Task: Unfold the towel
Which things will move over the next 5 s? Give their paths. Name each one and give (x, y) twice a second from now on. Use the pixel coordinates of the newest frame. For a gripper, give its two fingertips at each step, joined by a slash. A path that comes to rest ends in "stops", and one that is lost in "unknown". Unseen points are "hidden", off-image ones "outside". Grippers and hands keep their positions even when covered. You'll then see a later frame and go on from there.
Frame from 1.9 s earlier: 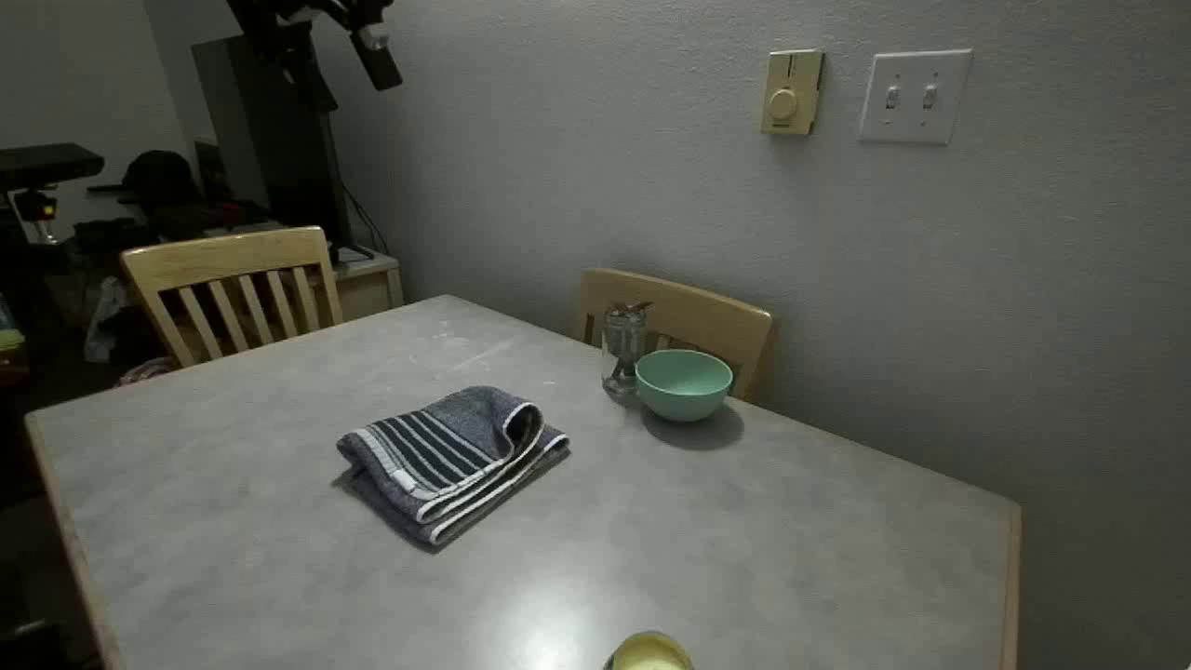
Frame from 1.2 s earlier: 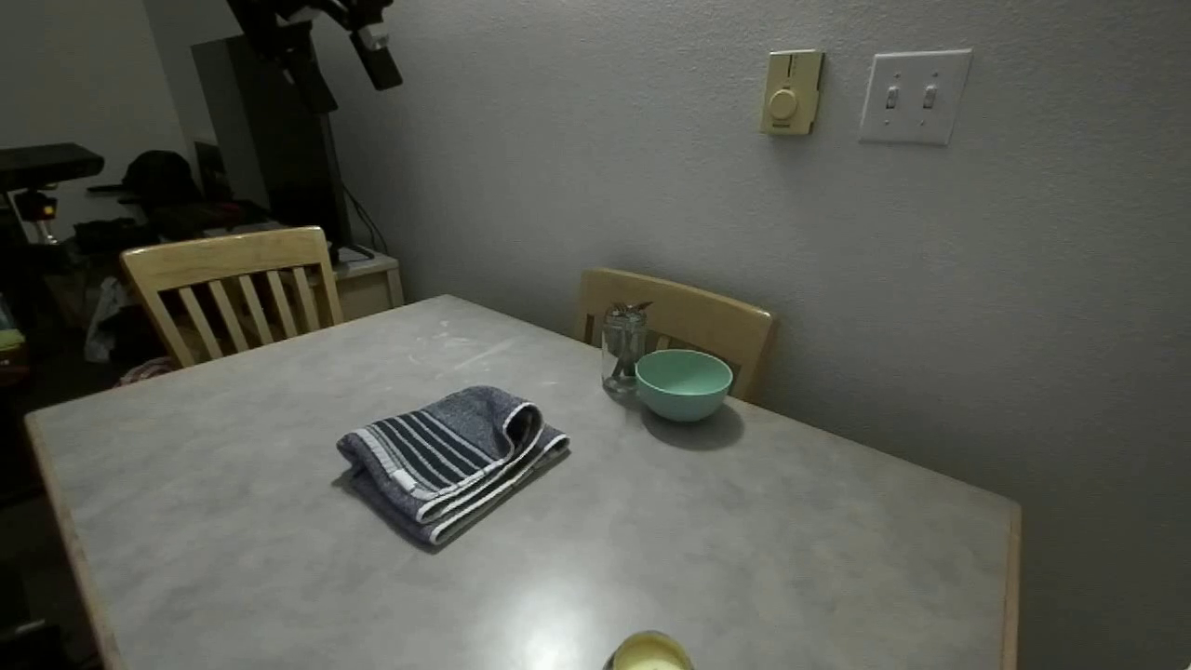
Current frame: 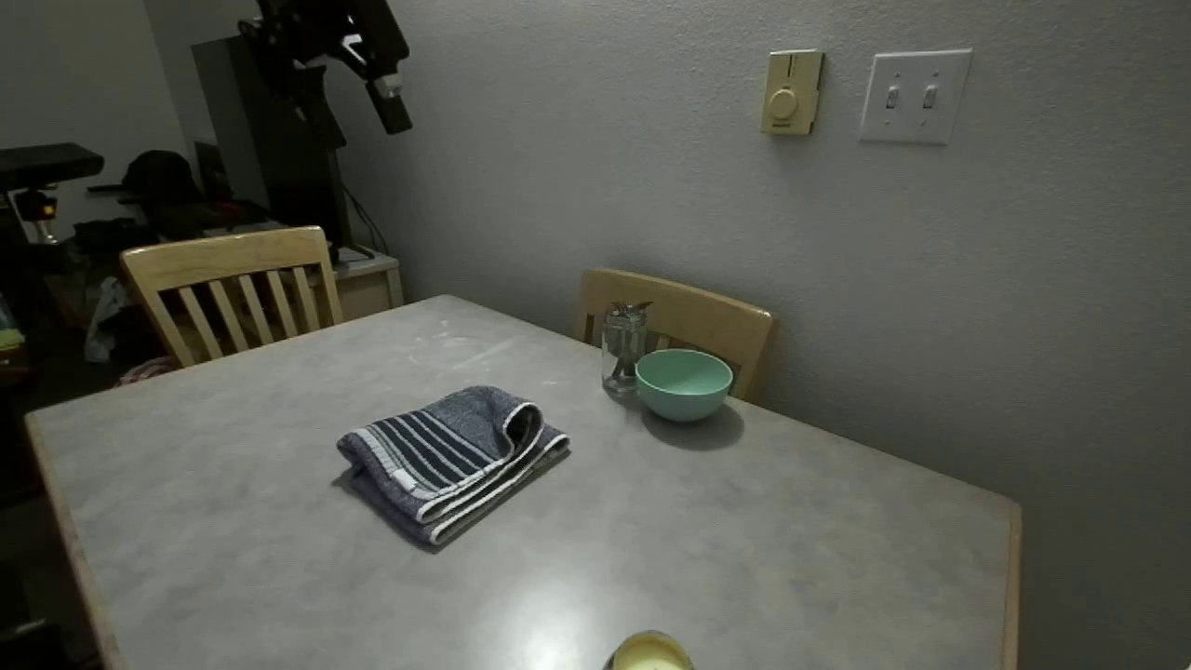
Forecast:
gripper: (403, 127)/(340, 144) (426, 215)/(363, 211) (424, 202)/(361, 199) (424, 204)/(363, 200) (435, 246)/(396, 230) (442, 323)/(401, 296) (443, 323)/(400, 296) (484, 355)/(431, 330) (497, 378)/(440, 355) (501, 381)/(443, 361) (516, 388)/(450, 379)

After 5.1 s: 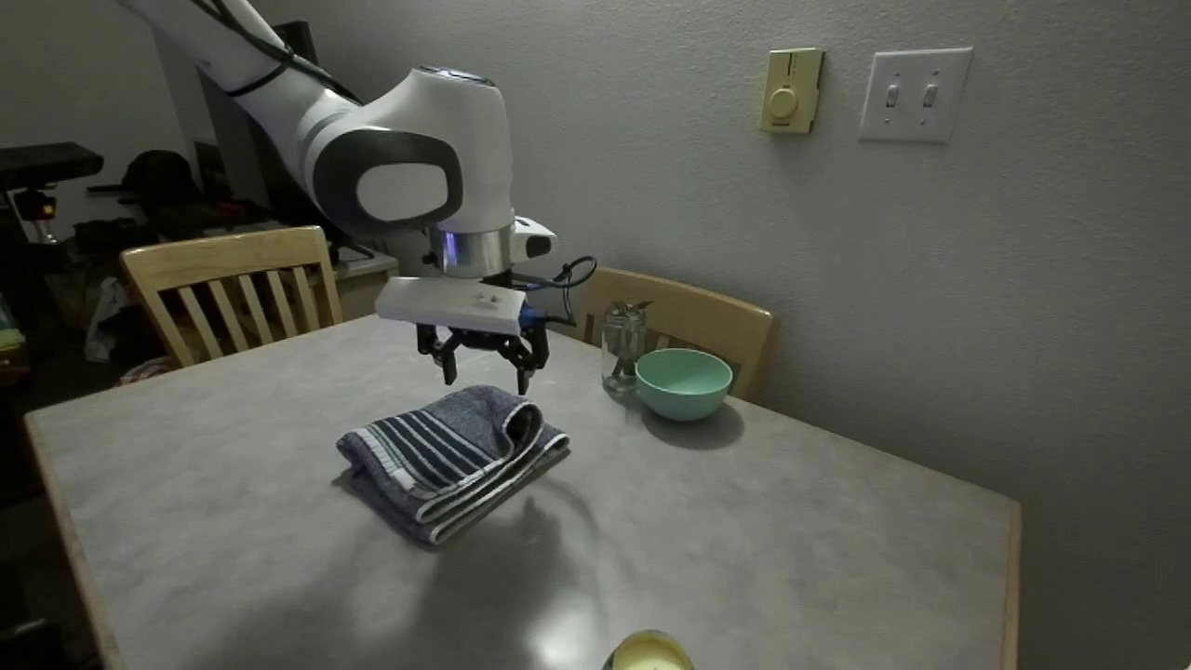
blue striped towel: (452, 460) (452, 460) (452, 460) (452, 460) (454, 460) (453, 458) (451, 454) (448, 449) (445, 445) (439, 423) (443, 426)
gripper: (521, 389)/(454, 381) (553, 392)/(486, 391) (564, 419)/(501, 415) (570, 417)/(518, 414) (548, 417)/(529, 415) (511, 401)/(508, 400) (485, 350)/(483, 349) (457, 316)/(455, 316) (439, 305)/(437, 304) (441, 294)/(440, 294) (440, 307)/(439, 306)

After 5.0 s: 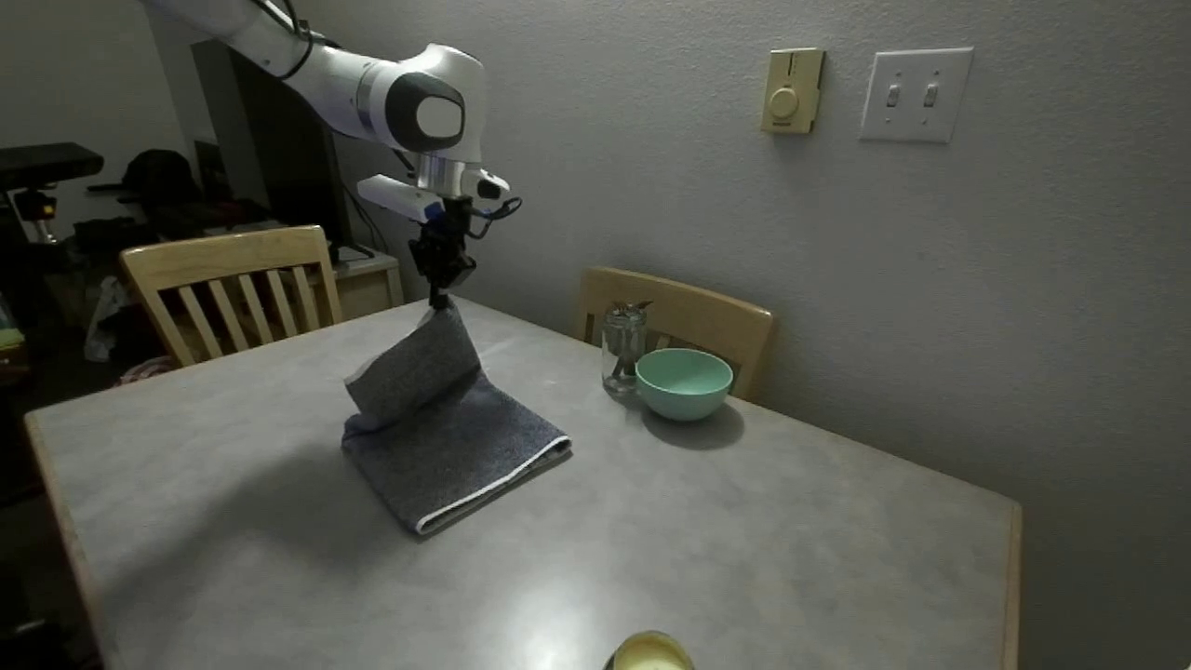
gripper: (440, 307)/(439, 306) (441, 303)/(440, 302) (436, 302)/(435, 302) (421, 308)/(419, 306) (427, 309)/(404, 299) (490, 295)/(440, 286) (548, 309)/(495, 302) (548, 334)/(496, 321) (539, 365)/(490, 348) (533, 411)/(488, 389) (512, 447)/(494, 432)

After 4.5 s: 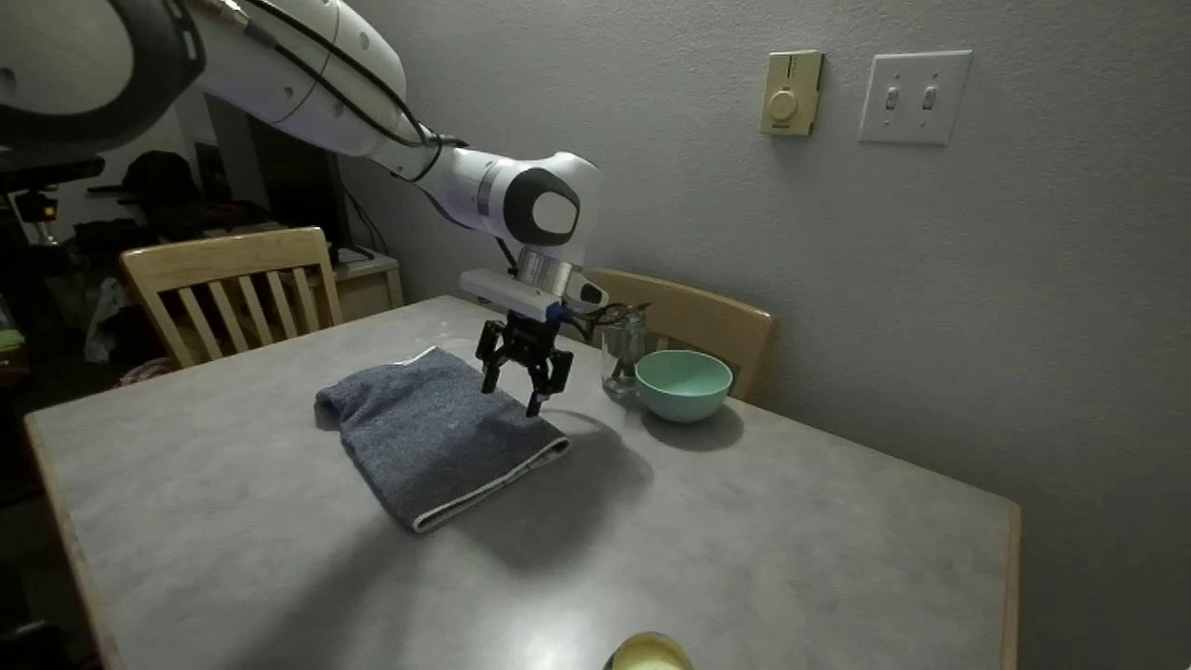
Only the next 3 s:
blue striped towel: (437, 432) (443, 443) (449, 454) (459, 463) (481, 455) (490, 443) (491, 443)
gripper: (531, 413)/(489, 392) (511, 449)/(494, 435) (501, 467)/(500, 467) (527, 490)/(527, 490) (563, 463)/(563, 463) (582, 441)/(579, 441) (572, 358)/(540, 364)

